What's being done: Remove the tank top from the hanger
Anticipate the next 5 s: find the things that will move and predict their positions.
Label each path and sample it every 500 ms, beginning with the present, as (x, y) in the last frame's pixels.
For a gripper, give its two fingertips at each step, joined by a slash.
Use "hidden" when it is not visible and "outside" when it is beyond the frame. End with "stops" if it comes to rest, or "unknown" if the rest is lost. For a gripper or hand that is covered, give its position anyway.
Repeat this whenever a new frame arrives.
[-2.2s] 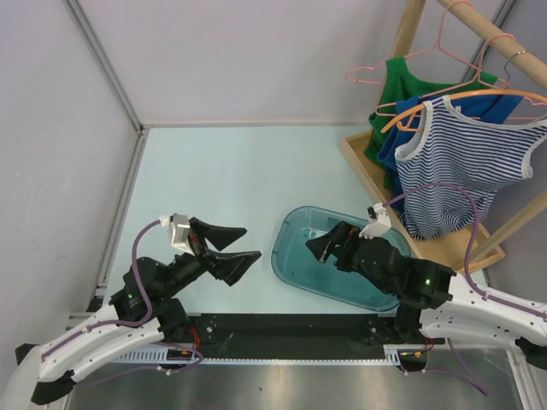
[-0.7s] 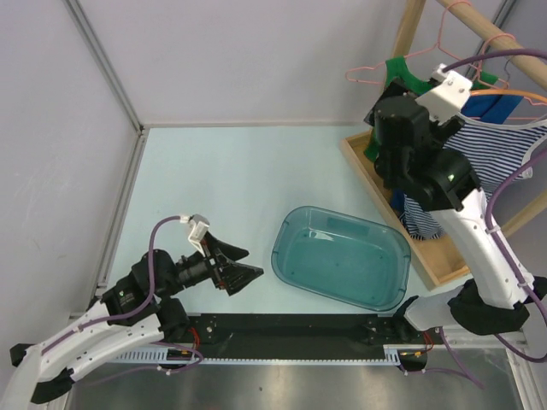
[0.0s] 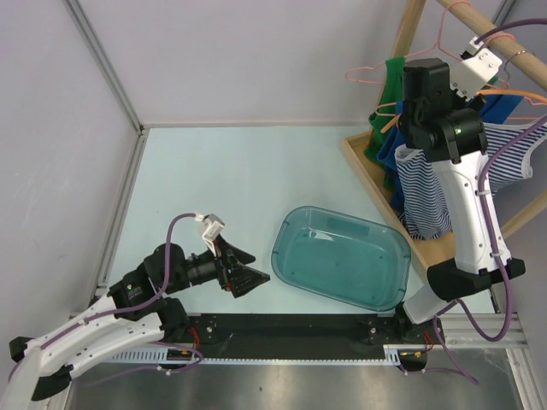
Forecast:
striped tank top: (462, 167) (462, 168) (468, 170) (474, 173) (456, 184) (401, 185) (313, 172) (218, 183) (228, 204) (237, 225) (246, 242)
orange hanger: (479, 105) (480, 108) (482, 114) (484, 123) (469, 163) (424, 173) (340, 138) (227, 147) (241, 170) (255, 193) (267, 213)
robot's left gripper: (255, 258)/(269, 275) (256, 258)/(270, 275) (255, 258)/(269, 275) (257, 258)/(271, 275) (261, 257)/(274, 274) (273, 234)/(285, 254) (203, 206)/(211, 232) (148, 214)/(163, 226) (180, 196)/(202, 197) (197, 184)/(217, 186) (206, 173)/(218, 174)
robot's right gripper: (430, 94)/(455, 115) (439, 100)/(455, 115) (451, 112)/(453, 114) (462, 123)/(464, 126) (436, 166)/(439, 167) (422, 223)/(423, 222) (357, 125)/(356, 124) (226, 173)/(227, 172) (248, 227)/(249, 227) (273, 235)/(273, 235) (276, 241)/(275, 241)

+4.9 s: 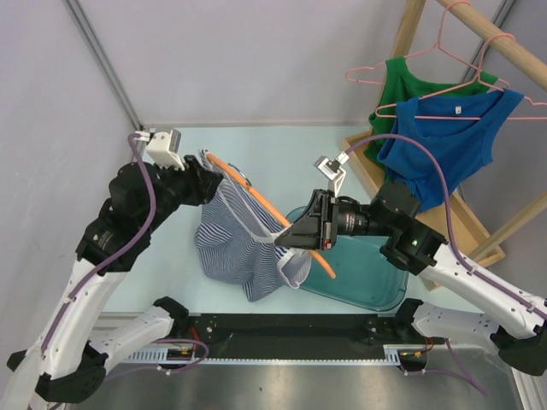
striped tank top: (245, 242) (246, 243) (246, 244) (244, 244) (243, 243) (241, 239) (240, 249) (239, 251) (239, 253) (238, 255) (236, 257)
orange hanger: (267, 212) (272, 221) (274, 227) (271, 225) (264, 214) (249, 183) (220, 166) (207, 166) (186, 150) (134, 132) (127, 149)
robot's left gripper: (206, 174)/(220, 175) (192, 161)/(192, 161) (191, 171)/(191, 171) (195, 171)/(195, 171) (178, 177)/(196, 174) (170, 182)/(197, 178) (174, 170)/(201, 175) (202, 160)/(214, 159) (202, 153)/(202, 153) (177, 154)/(178, 154) (171, 174)/(172, 174)
robot's right gripper: (275, 241)/(275, 240) (286, 258)/(286, 257) (283, 256)/(282, 255) (285, 255)/(285, 254) (292, 251)/(292, 249) (257, 213)/(257, 212) (220, 185)/(220, 184) (206, 194)/(206, 194) (206, 207)/(214, 202) (227, 227)/(249, 215) (231, 272)/(251, 253)

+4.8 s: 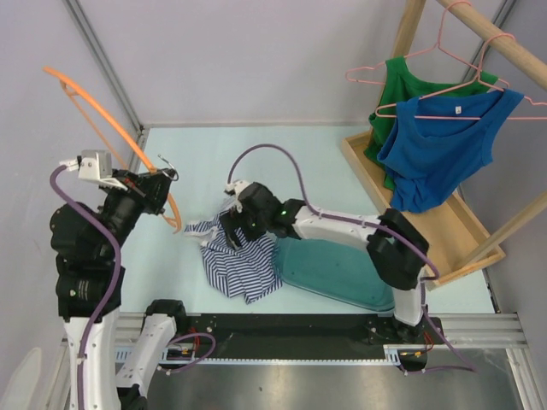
striped tank top: (238, 255) (233, 260) (223, 245) (310, 239) (330, 244) (343, 247) stops
orange hanger: (121, 145) (135, 154) (128, 156) (153, 163) (166, 167) (192, 178) (229, 192) (236, 197) (234, 198) (233, 203) (249, 220)
robot's left gripper: (170, 168)/(171, 168) (179, 176)/(180, 176) (174, 178)/(175, 178) (194, 182)/(194, 182) (201, 183)/(202, 183) (218, 191)/(218, 191) (251, 198)/(251, 198) (252, 204)/(251, 204) (250, 206)/(250, 206) (248, 209)/(248, 209) (247, 211)/(246, 213)
robot's right gripper: (229, 244)/(251, 229) (229, 281)/(239, 269) (229, 237)/(229, 237) (324, 232)/(324, 232) (348, 227)/(348, 227) (343, 242)/(372, 241) (292, 270)/(316, 253) (247, 299)/(255, 278) (246, 290)/(256, 271) (234, 281)/(243, 262) (242, 271)/(243, 271)

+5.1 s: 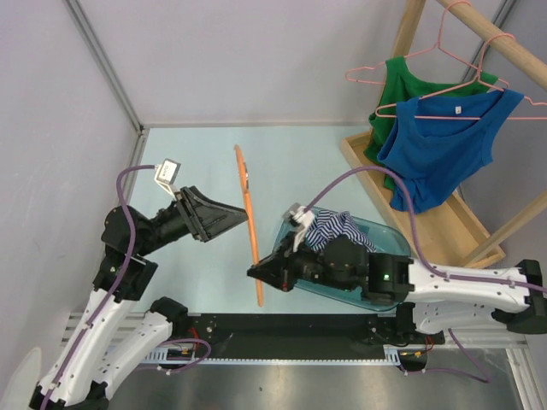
orange hanger: (250, 222) (341, 231) (395, 186) (459, 136) (486, 128) (490, 130) (480, 128) (474, 117) (475, 115) (480, 129) (482, 131)
robot's left gripper: (245, 211)/(247, 214) (230, 214)/(244, 221) (227, 212)/(242, 218) (228, 212)/(243, 218) (229, 213)/(243, 220) (230, 217)/(244, 223) (230, 218)/(243, 224) (230, 220)/(243, 227) stops
robot's right gripper: (250, 268)/(251, 267) (320, 246)/(320, 246) (353, 201)/(353, 202) (397, 151)/(398, 151) (440, 135)/(441, 135) (447, 140)/(448, 141) (427, 142)/(427, 142) (429, 131)/(430, 132) (439, 127)/(440, 128) (444, 143)/(444, 143) (447, 150)/(448, 151)

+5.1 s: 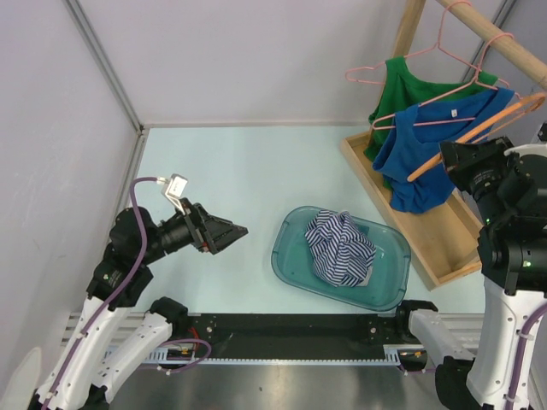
orange hanger: (482, 131) (480, 135) (481, 131) (468, 123) (476, 134) (483, 134) (485, 139) (490, 147) (505, 163) (518, 168) (521, 167)
pink wire hanger: (467, 97) (468, 96) (466, 92) (457, 83) (458, 88) stops
robot's right gripper: (445, 144)/(446, 145) (448, 147)/(449, 148) (445, 142)/(446, 143) (431, 145)/(432, 146) (439, 153)/(441, 154) (448, 157)/(449, 159) (459, 153)/(459, 155) (468, 168)/(469, 169) (463, 182)/(476, 195) (468, 196)/(501, 219) (436, 157)/(472, 170)

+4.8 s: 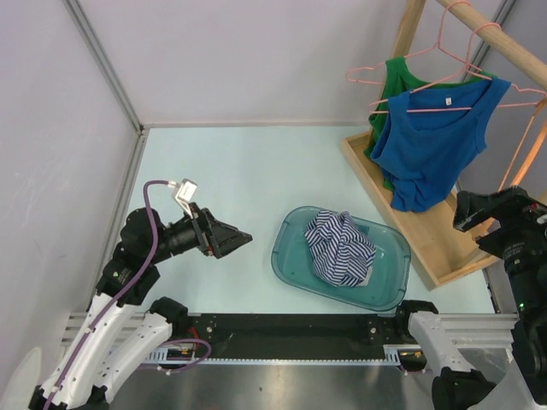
orange hanger: (523, 167) (520, 167) (517, 167) (513, 167) (509, 169) (507, 167) (510, 167) (510, 168) (509, 170) stops
blue tank top: (433, 141) (433, 141) (433, 141) (433, 141) (435, 140) (436, 138) (407, 144) (330, 145) (242, 153) (238, 213) (245, 237)
pink wire hanger: (462, 87) (462, 87) (462, 87) (462, 87) (461, 85) (459, 80) (418, 91) (314, 95) (252, 114) (252, 187) (254, 221)
robot's left gripper: (238, 230)/(251, 236) (237, 230)/(249, 238) (233, 233)/(246, 241) (234, 233)/(246, 240) (236, 229)/(250, 235) (235, 229)/(248, 236) (232, 231)/(245, 238) (210, 223)/(227, 230) (177, 216)/(198, 222) (194, 204)/(217, 212) (216, 202)/(234, 209)
robot's right gripper: (464, 189)/(502, 209) (413, 132)/(441, 146) (405, 85)/(421, 99) (423, 82)/(434, 94) (421, 83)/(425, 87) (422, 83)/(422, 83) (404, 98)/(404, 98) (283, 100)/(283, 100) (235, 125)/(235, 125) (248, 227)/(248, 227) (251, 237)/(251, 237)

